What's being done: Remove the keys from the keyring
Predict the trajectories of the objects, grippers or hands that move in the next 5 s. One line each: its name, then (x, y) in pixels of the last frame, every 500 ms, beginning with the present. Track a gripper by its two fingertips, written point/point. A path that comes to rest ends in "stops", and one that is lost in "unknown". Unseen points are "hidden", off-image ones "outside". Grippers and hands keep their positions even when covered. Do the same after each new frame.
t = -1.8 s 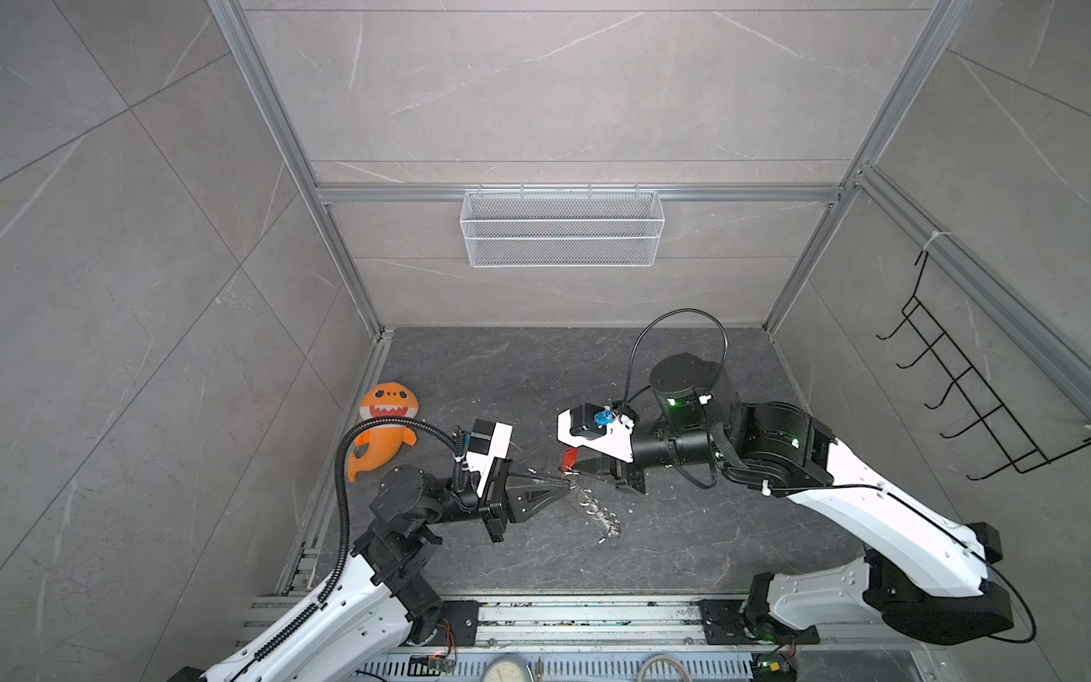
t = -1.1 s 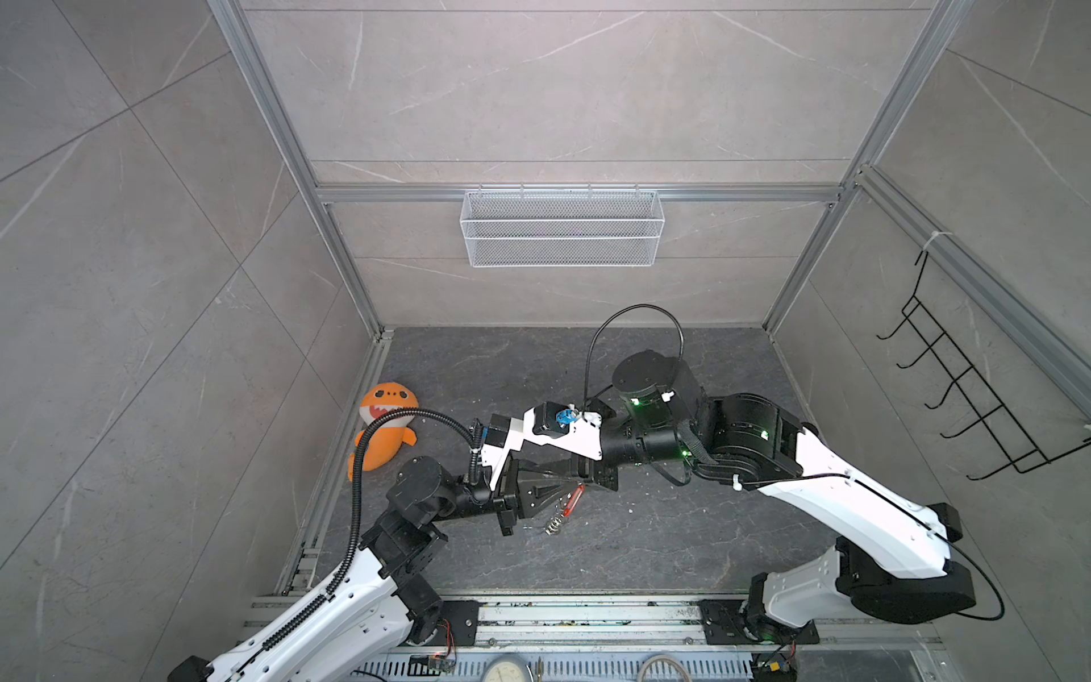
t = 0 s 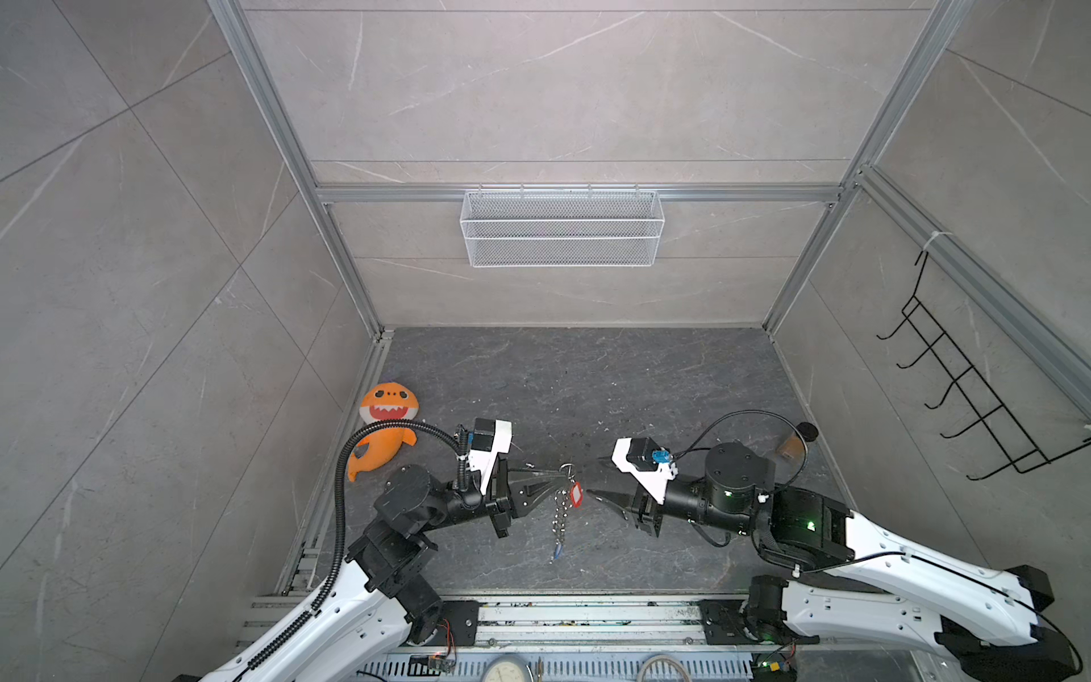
key with red tag: (575, 493) (578, 489) (578, 484) (573, 486) (576, 488) (576, 488) (580, 486) (584, 480) (585, 476) (579, 478) (578, 470)
key with blue tag: (556, 551) (590, 535) (578, 520) (556, 527) (577, 537) (570, 521) (574, 519) (578, 538) (572, 534) (568, 531) (568, 544)
robot's right gripper: (587, 491)/(596, 462) (574, 508)/(583, 472) (568, 505)/(576, 475) (575, 500)/(584, 468) (576, 488)/(584, 464) (567, 500)/(572, 476) (572, 498)/(575, 485) (579, 493)/(582, 481) (577, 489)/(581, 476) (575, 489)/(578, 477) (572, 482)/(576, 470)

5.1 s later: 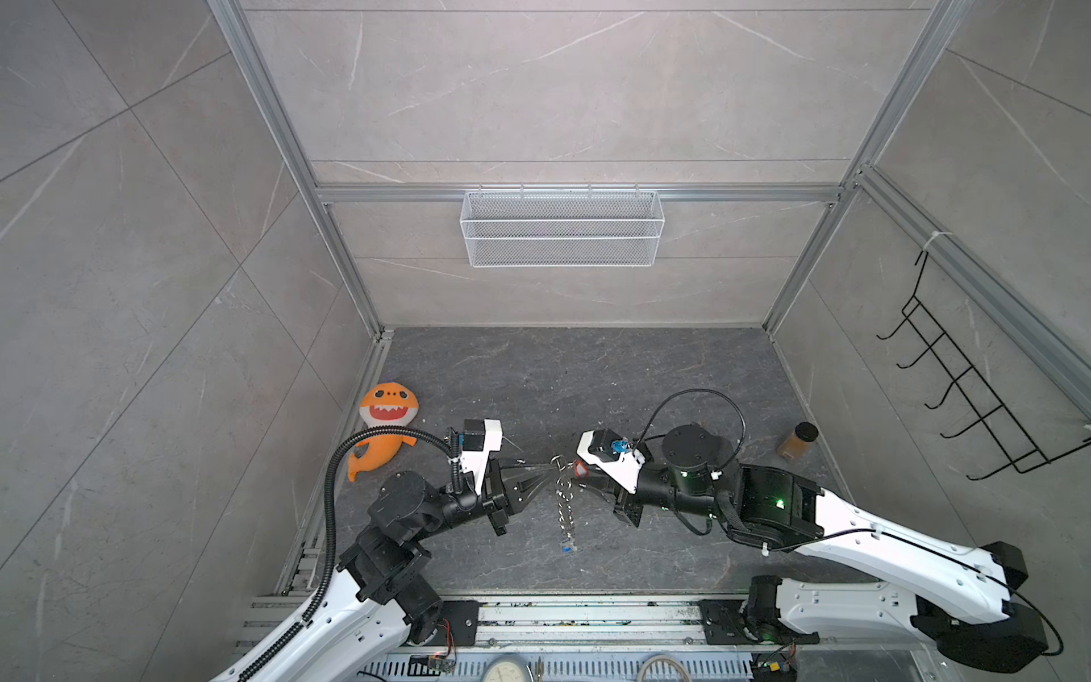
metal keyring plate with small rings: (563, 488) (561, 484) (573, 488) (574, 493) (574, 497) (577, 504) (575, 506) (565, 506) (550, 506) stops
key with red tag: (578, 467) (583, 460) (587, 459) (587, 467) (579, 467) (573, 473) (573, 492) (568, 500) (559, 501) stops
key with blue tag: (568, 547) (556, 522) (579, 534) (587, 549) (578, 539) (582, 549) (579, 549) (568, 549) (552, 550) stops
robot's left gripper: (555, 467)/(555, 468) (557, 469)/(557, 470) (567, 479)/(567, 480) (569, 485)/(569, 486) (568, 486)/(568, 487) (570, 490)/(570, 491) (571, 493)/(571, 494) (560, 489)/(561, 490) (542, 488)/(542, 489) stops
robot's right gripper: (573, 478)/(577, 466) (576, 468)/(580, 457) (580, 464)/(584, 452) (581, 469)/(584, 456) (575, 470)/(577, 455) (559, 469)/(564, 439) (544, 475)/(549, 442) (544, 461)/(554, 424) (574, 460)/(583, 435) (555, 486)/(563, 458) (566, 524)/(571, 485)

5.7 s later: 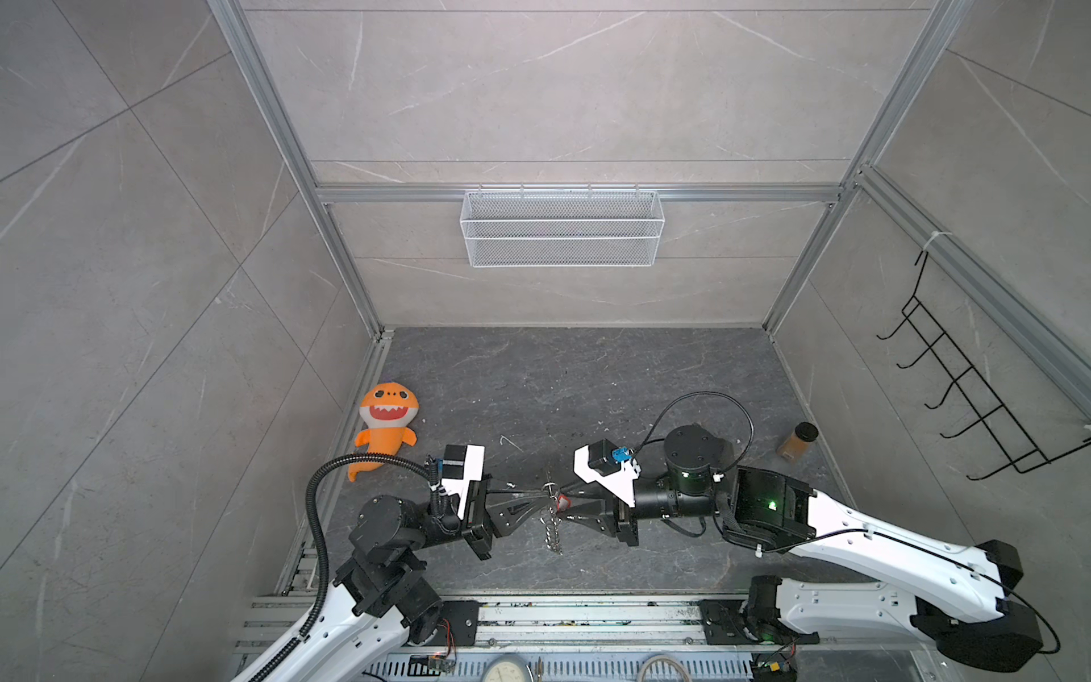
key with red tag: (561, 501) (558, 506) (565, 495) (569, 486) (572, 481) (571, 470) (565, 459) (555, 459) (547, 469) (546, 493) (542, 497)
key with blue tag: (554, 544) (521, 524) (544, 529) (560, 532) (557, 540) (560, 549) (564, 531) (570, 516) (573, 517) (550, 530) (548, 531)
robot's right gripper: (557, 514)/(558, 494) (558, 504)/(558, 503) (567, 493)/(567, 492) (574, 482)/(574, 481) (577, 478)/(577, 477) (578, 466)/(579, 466) (571, 455)/(571, 455) (559, 457)/(559, 456) (549, 463)/(549, 455) (534, 486)/(532, 453) (528, 477)/(529, 435)

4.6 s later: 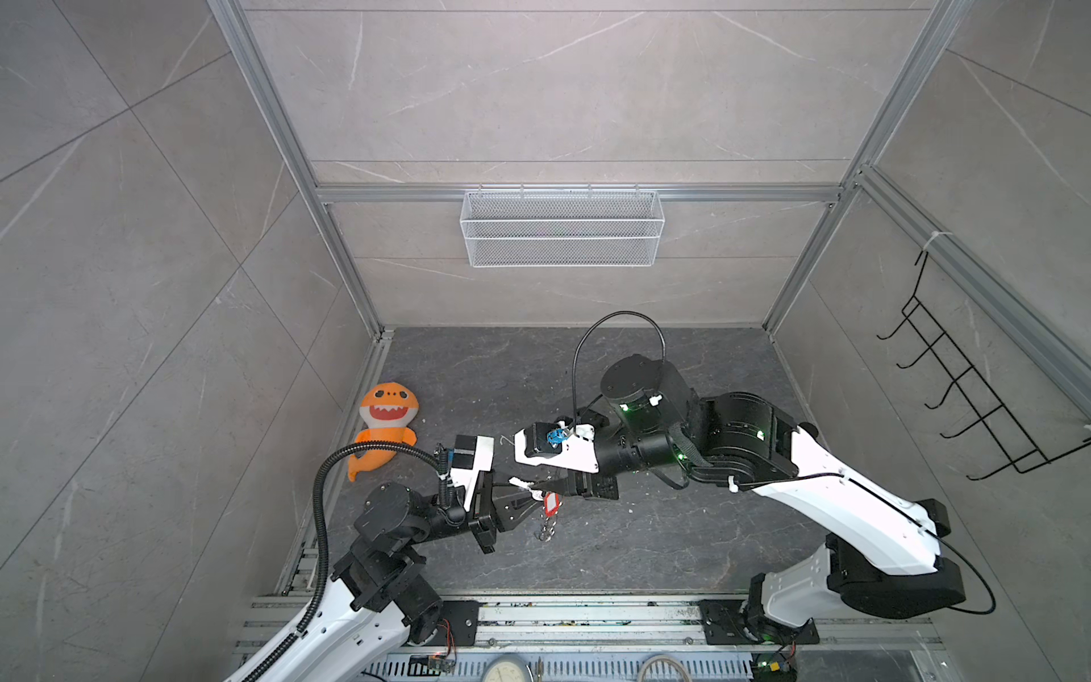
metal keyring plate with small rings: (547, 505) (547, 499) (545, 496) (541, 495) (544, 497) (545, 488) (547, 479) (567, 475) (591, 474) stops
key with red tag: (545, 500) (540, 496) (535, 494) (530, 494) (530, 492) (543, 489) (557, 487) (572, 482) (585, 479) (581, 474) (575, 468)
key with blue tag: (544, 534) (550, 529) (551, 526) (547, 530) (548, 552) (539, 540) (530, 528) (550, 525) (595, 515) (593, 506) (578, 499)
robot's left gripper: (554, 489)/(554, 490) (549, 487)/(549, 488) (543, 486)/(543, 486) (539, 482)/(539, 483) (538, 479)/(538, 479) (539, 479)/(539, 480) (535, 464)/(539, 479) (527, 440)/(542, 454) (564, 445)/(577, 460) (574, 448)/(585, 465) (580, 454)/(587, 468)
robot's right gripper: (534, 486)/(532, 450) (537, 468)/(541, 426) (564, 462)/(566, 435) (551, 476)/(546, 457) (542, 477)/(540, 467) (538, 477)/(538, 475) (552, 466)/(552, 466) (585, 452)/(585, 452) (595, 460)/(595, 460) (592, 454)/(593, 454) (593, 449)/(593, 448)

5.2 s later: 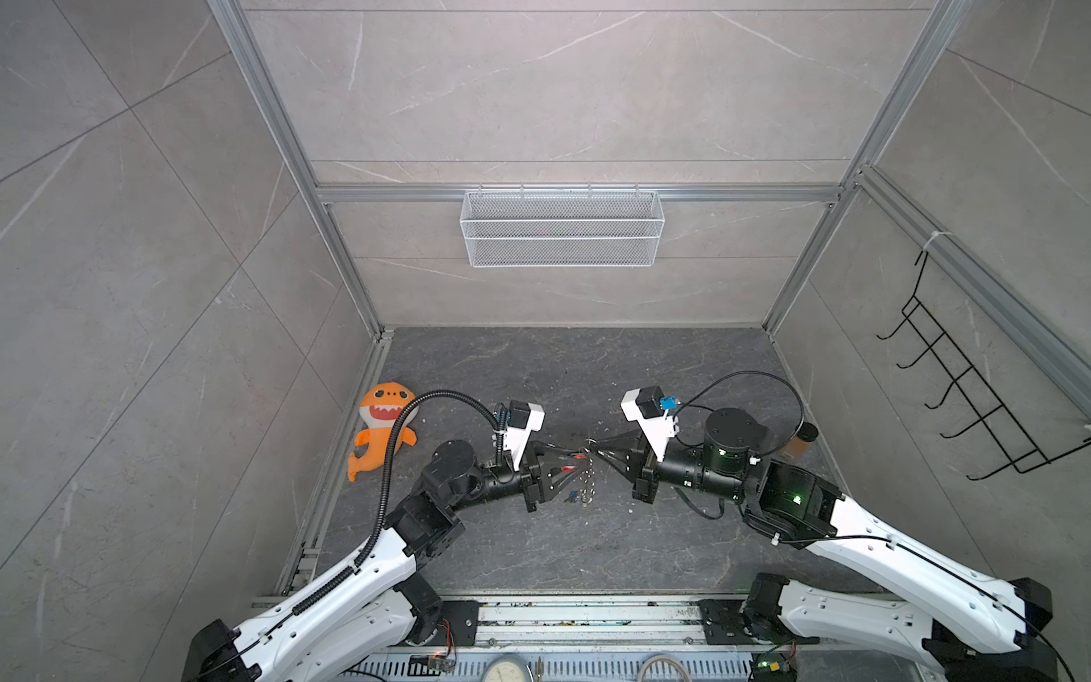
metal keyring plate with small rings: (588, 465) (591, 464) (590, 459) (585, 451) (588, 457) (600, 474) (598, 476) (590, 469) (571, 464) (564, 466) (557, 462)
key with red tag: (573, 465) (573, 466) (573, 467) (563, 460) (536, 464) (519, 475) (527, 471) (527, 471) hidden hidden hidden
key with blue tag: (573, 496) (594, 504) (597, 494) (587, 479) (586, 483) (623, 503) (615, 500) (597, 530) (547, 501) stops
robot's left gripper: (582, 456)/(586, 464) (584, 463)/(585, 464) (585, 466)/(585, 467) (572, 455)/(573, 455) (530, 459)/(531, 458) (520, 469)/(527, 464) (512, 458)/(524, 449) (517, 435)/(530, 436) (556, 454)/(574, 475) (558, 448)/(576, 462) (570, 458)/(574, 462)
robot's right gripper: (591, 446)/(591, 446) (585, 447)/(585, 446) (587, 440)/(587, 439) (597, 438)/(597, 438) (599, 455)/(599, 455) (599, 455)/(599, 455) (599, 455)/(599, 454) (588, 440)/(588, 440) (581, 432)/(581, 432) (568, 439)/(568, 439) (563, 437)/(563, 436)

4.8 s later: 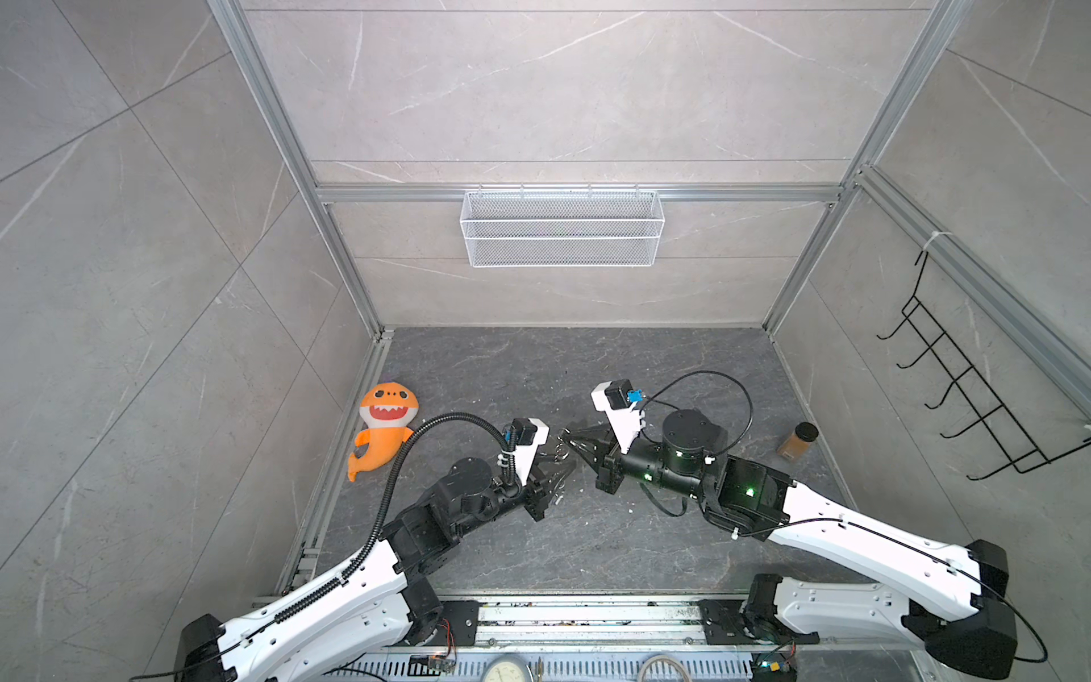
metal keyring plate with small rings: (559, 467) (553, 454) (547, 441) (540, 428) (539, 428) (539, 428) (554, 446) (578, 476) (587, 489) stops
key with blue tag: (549, 501) (551, 495) (553, 489) (556, 483) (554, 483) (557, 483) (568, 483) (584, 488) (590, 493) (590, 500) (590, 507)
robot's left gripper: (567, 456)/(573, 461) (561, 450)/(564, 452) (546, 430)/(549, 431) (544, 430)/(547, 431) (545, 431)/(547, 432) (546, 432)/(549, 433) (534, 430)/(547, 433) (495, 442)/(521, 444) (557, 468)/(570, 489) (578, 494)/(582, 508) (584, 503)/(584, 504)
robot's right gripper: (565, 437)/(565, 437) (568, 439)/(577, 429) (572, 482)/(582, 464) (559, 493)/(569, 476) (556, 485)/(562, 473) (556, 478)/(558, 475) (565, 476)/(565, 476) (583, 479)/(583, 479) (583, 497)/(583, 497) stops

